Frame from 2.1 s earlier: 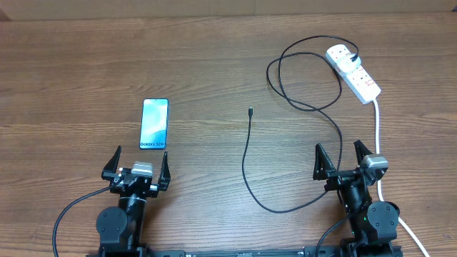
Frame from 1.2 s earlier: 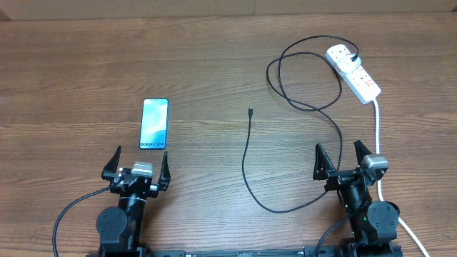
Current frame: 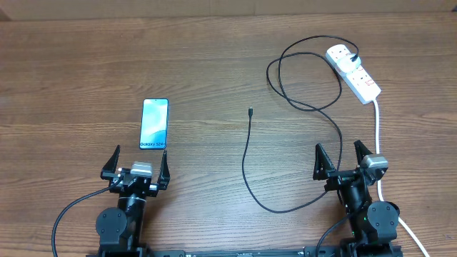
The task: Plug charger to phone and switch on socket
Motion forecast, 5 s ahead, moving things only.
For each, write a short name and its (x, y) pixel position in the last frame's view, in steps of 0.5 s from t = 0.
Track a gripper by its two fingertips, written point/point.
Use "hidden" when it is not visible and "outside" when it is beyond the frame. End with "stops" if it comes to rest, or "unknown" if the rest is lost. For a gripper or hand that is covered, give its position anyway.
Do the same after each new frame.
Galaxy phone with blue screen: (154, 124) (154, 124) (154, 124) (154, 124) (154, 124) (154, 124) (154, 124) (154, 124) (156, 124) (166, 125) (176, 125)
robot's left gripper: (121, 147)/(161, 152) (115, 144)/(157, 149) (111, 127)/(155, 134) (126, 91)/(165, 99) (143, 98)/(176, 100) (137, 114)/(169, 115) (140, 116)/(170, 116) (142, 120)/(169, 119) (145, 120)/(166, 120) (147, 121)/(167, 119) (167, 128)/(183, 116)

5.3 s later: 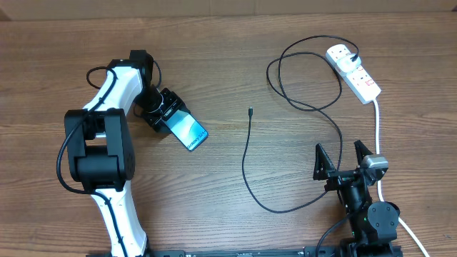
Galaxy phone with blue screen: (181, 125) (181, 125) (181, 126) (181, 126) (181, 126) (180, 127) (177, 129) (176, 127) (175, 118) stops
robot's left gripper: (172, 129)/(186, 115) (170, 131)/(184, 118) (166, 132)/(186, 117) (166, 134)/(186, 119) (167, 134)/(187, 119) (169, 134)/(186, 120) (167, 134)/(184, 123) (166, 125)/(183, 114) (161, 118)/(178, 109) (162, 120)/(179, 112) (157, 123)/(181, 113)

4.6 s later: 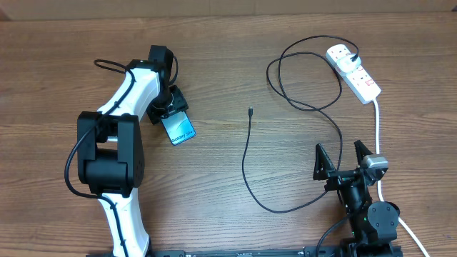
robot's left gripper: (162, 120)/(179, 112) (156, 123)/(182, 113) (156, 122)/(182, 113) (157, 123)/(183, 114) (161, 125)/(186, 116) (163, 126)/(186, 117) (163, 128)/(188, 117) (162, 129)/(190, 116) (167, 126)/(185, 118) (165, 127)/(183, 119) (162, 127)/(180, 118)

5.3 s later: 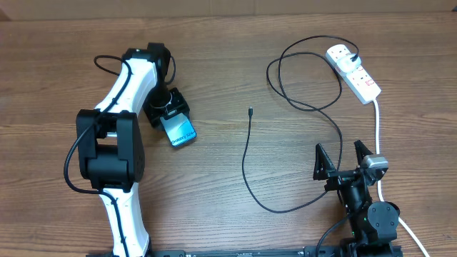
Galaxy phone with blue screen: (175, 122) (192, 112) (200, 103) (200, 102) (191, 113) (186, 119) (194, 119) (210, 122) (230, 128) (235, 129) (247, 122)
robot's left gripper: (166, 128)/(184, 119) (193, 121)/(206, 104) (205, 116)/(212, 94) (211, 105)/(214, 80) (180, 129)/(191, 112) (180, 129)/(192, 113) (184, 127)/(196, 111) (204, 130)/(217, 114) (226, 137)/(241, 122) (235, 132)/(243, 124) (208, 97)/(208, 97)
robot's right gripper: (320, 146)/(355, 142) (320, 146)/(355, 142) (320, 146)/(355, 142) (320, 146)/(356, 142) (315, 147)/(345, 146) (283, 118)/(303, 114) (240, 123)/(250, 129) (238, 125)/(247, 133) (235, 129)/(243, 135) (239, 133)/(239, 134) (254, 124)/(254, 124)

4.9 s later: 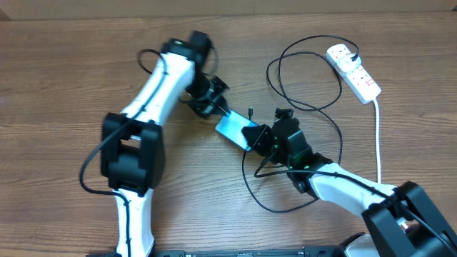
Galaxy phone with blue screen: (239, 131) (260, 106) (276, 86) (272, 75) (267, 63) (264, 59) (264, 54) (264, 50) (263, 50) (262, 51) (258, 49)
robot's left gripper: (227, 113)/(227, 113) (206, 92)/(207, 92) (233, 84)/(236, 82) (245, 60)/(247, 53) (255, 66)/(259, 57) (260, 56)/(264, 51) (268, 42)/(270, 38) (267, 39)/(268, 34) stops
robot's right gripper: (245, 131)/(245, 131) (282, 100)/(282, 100) (283, 89)/(283, 89) (291, 67)/(291, 67) (275, 63)/(275, 63) (265, 68)/(265, 68) (268, 63)/(268, 63) (266, 61)/(266, 61) (263, 61)/(263, 61) (263, 61)/(263, 61) (251, 63)/(252, 71)

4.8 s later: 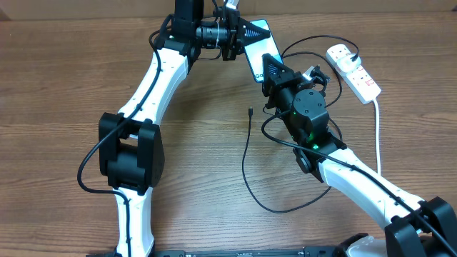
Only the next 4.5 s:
Galaxy phone with blue screen: (262, 51) (253, 45) (206, 47) (177, 48) (170, 52) (172, 61) (173, 69) (174, 73) stops
robot's left gripper: (268, 36)/(268, 36) (261, 33)/(261, 32) (202, 27)/(202, 27) (169, 40)/(169, 40) (166, 41)/(166, 41) (170, 62)/(170, 62) stops
robot's right gripper: (263, 61)/(263, 61) (246, 62)/(251, 77) (254, 84)/(280, 98) (244, 107)/(275, 108) (238, 108)/(267, 107) (242, 108)/(257, 109) (246, 114)/(250, 114) (250, 117)/(250, 117) (250, 119)/(250, 119) (246, 123)/(252, 123)

